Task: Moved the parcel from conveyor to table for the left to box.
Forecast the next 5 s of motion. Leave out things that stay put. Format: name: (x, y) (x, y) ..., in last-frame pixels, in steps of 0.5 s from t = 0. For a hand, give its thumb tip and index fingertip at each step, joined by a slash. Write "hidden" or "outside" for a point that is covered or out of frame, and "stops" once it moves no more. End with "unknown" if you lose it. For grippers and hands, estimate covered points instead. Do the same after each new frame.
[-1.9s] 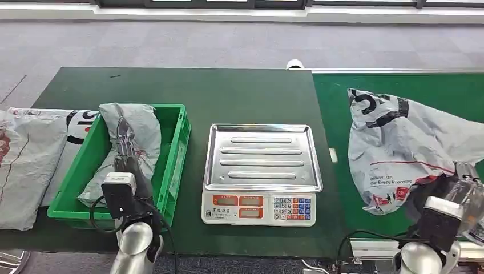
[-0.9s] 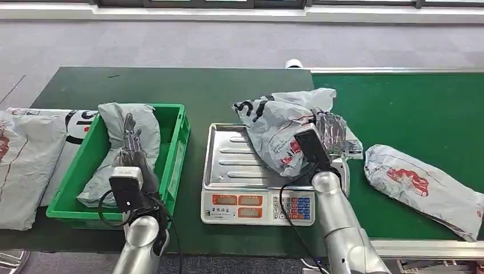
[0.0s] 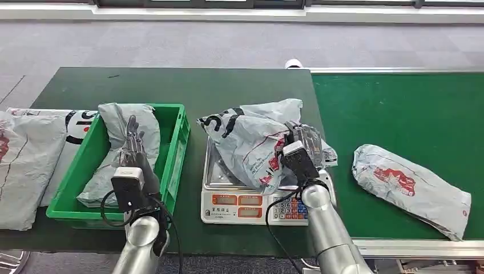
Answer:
grey parcel with red logo: (412, 189) (405, 189) (398, 189) (393, 189) (389, 190) stops
left robot hand: (141, 154)/(132, 116) (143, 155)/(135, 117) (145, 156)/(135, 118) (145, 157)/(130, 120) (148, 157)/(131, 121) (149, 160)/(133, 124) (150, 162)/(134, 126) (149, 162)/(134, 126) (147, 163)/(131, 125) (142, 166)/(125, 124) (170, 154)/(158, 109)
right robot hand: (287, 138)/(290, 123) (287, 139)/(288, 125) (282, 141)/(288, 117) (279, 144)/(292, 106) (279, 144)/(294, 105) (282, 144)/(296, 107) (284, 144)/(296, 108) (284, 144)/(296, 108) (288, 140)/(307, 97) (296, 135)/(324, 84) (298, 130)/(334, 79)

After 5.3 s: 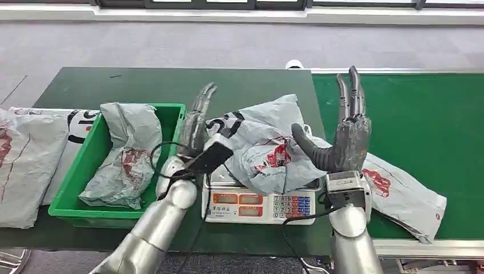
grey parcel with black lettering: (266, 145) (266, 146) (266, 147) (266, 149) (264, 154) (264, 154) (262, 151) (259, 134) (256, 133) (253, 138) (253, 146)
left robot hand: (218, 136)/(214, 86) (239, 147)/(239, 106) (260, 157)/(264, 125) (275, 167)/(283, 145) (270, 174)/(275, 161) (270, 172)/(274, 162) (266, 164)/(271, 153) (259, 140)/(263, 128) (255, 138)/(260, 126) (253, 143)/(258, 133) (252, 156)/(257, 144)
right robot hand: (295, 126)/(339, 75) (293, 125)/(342, 73) (291, 123)/(346, 70) (288, 121)/(348, 67) (285, 117)/(344, 61) (286, 117)/(346, 61) (287, 117)/(347, 61) (284, 119)/(342, 62) (282, 118)/(340, 60) (282, 116)/(340, 58) (284, 116)/(343, 58)

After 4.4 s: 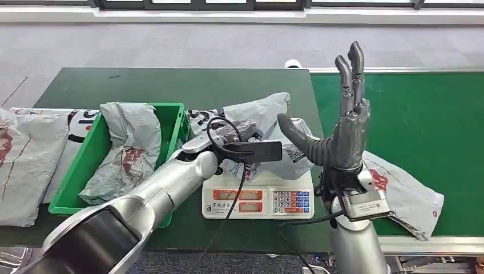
grey parcel with black lettering: (253, 136) (253, 145) (253, 153) (251, 155) (250, 150) (251, 146) (251, 147) (251, 148) (250, 149) (249, 149) (240, 128)
left robot hand: (253, 141)/(259, 130) (252, 153)/(257, 142) (251, 166)/(256, 154) (252, 172)/(254, 158) (256, 166)/(261, 143) (263, 158)/(270, 126) (267, 162)/(272, 134) (271, 166)/(274, 142) (271, 166)/(271, 149) (274, 163)/(268, 151) (262, 138)/(254, 125)
right robot hand: (281, 117)/(340, 58) (284, 116)/(343, 58) (286, 116)/(346, 58) (289, 121)/(349, 67) (291, 124)/(352, 73) (290, 124)/(350, 71) stops

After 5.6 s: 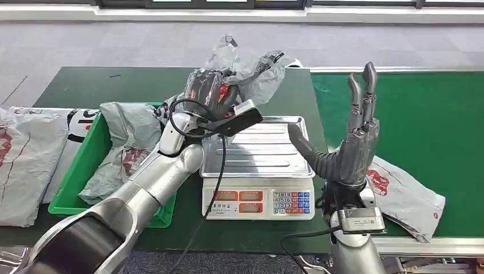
grey parcel with black lettering: (225, 87) (180, 72) (57, 159) (64, 159) (77, 165) (82, 167) stops
grey parcel with red logo: (388, 191) (388, 191) (388, 191) (388, 191) (388, 191) (388, 191) (388, 191) (388, 191) (384, 186) (379, 180) (393, 157)
left robot hand: (234, 87)/(228, 73) (181, 67)/(171, 54) (76, 136)/(59, 132) (87, 144)/(67, 138) (126, 167)/(103, 145) (117, 184)/(104, 139) (115, 180)/(108, 132) (115, 177)/(112, 126) (120, 174)/(119, 125) (125, 171)/(126, 125) (126, 176)/(127, 129)
right robot hand: (292, 127)/(352, 76) (301, 135)/(365, 90) (298, 137)/(353, 89) (308, 134)/(351, 84) (352, 123)/(368, 79) (389, 125)/(396, 101) (403, 174)/(403, 147) (411, 213)/(408, 184) (394, 205)/(396, 179) (374, 191)/(383, 170) (378, 135)/(392, 110)

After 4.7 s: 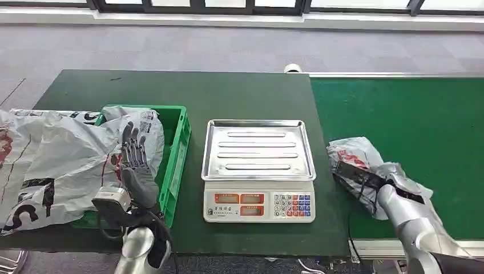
grey parcel with red logo: (377, 177) (395, 181) (391, 204) (385, 204) (382, 204) (379, 204) (375, 204) (373, 204) (370, 203) (368, 204) (366, 205)
left robot hand: (127, 170)/(129, 125) (126, 178)/(127, 131) (126, 178)/(127, 132) (122, 184)/(123, 136) (117, 192)/(120, 142) (116, 193)/(122, 142) (116, 193)/(122, 142) (116, 193)/(122, 142) (126, 179)/(136, 133) (133, 172)/(143, 130) (138, 168)/(148, 128)
right robot hand: (367, 185)/(378, 167) (389, 124)/(409, 88) (396, 116)/(420, 60) (374, 124)/(391, 77) (355, 148)/(367, 119) (365, 182)/(379, 157) (366, 185)/(383, 157) (366, 185)/(383, 157) (365, 201)/(384, 178) (362, 206)/(380, 187) (358, 208)/(376, 193)

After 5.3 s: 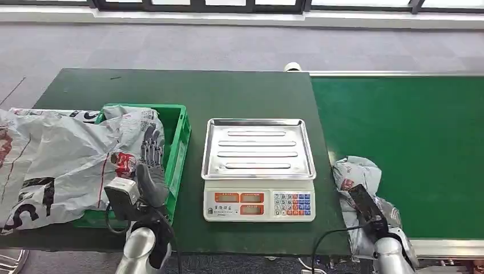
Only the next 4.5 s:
grey parcel with red logo: (365, 206) (365, 207) (394, 180) (383, 153) (333, 135) (282, 118) (250, 123) (250, 138) (252, 145) (253, 145)
left robot hand: (141, 165)/(150, 126) (146, 164)/(155, 126) (147, 164)/(156, 126) (149, 165)/(157, 125) (152, 164)/(161, 124) (156, 164)/(165, 124) (159, 163)/(168, 123) (162, 161)/(171, 123) (189, 156)/(197, 116) (253, 144)/(261, 95)
right robot hand: (355, 210)/(373, 197) (353, 208)/(367, 198) (391, 191)/(409, 180) (387, 166)/(406, 153) (338, 143)/(352, 129) (289, 119)/(298, 105) (254, 118)/(262, 93) (246, 130)/(260, 86) (254, 136)/(276, 89) (271, 141)/(309, 92)

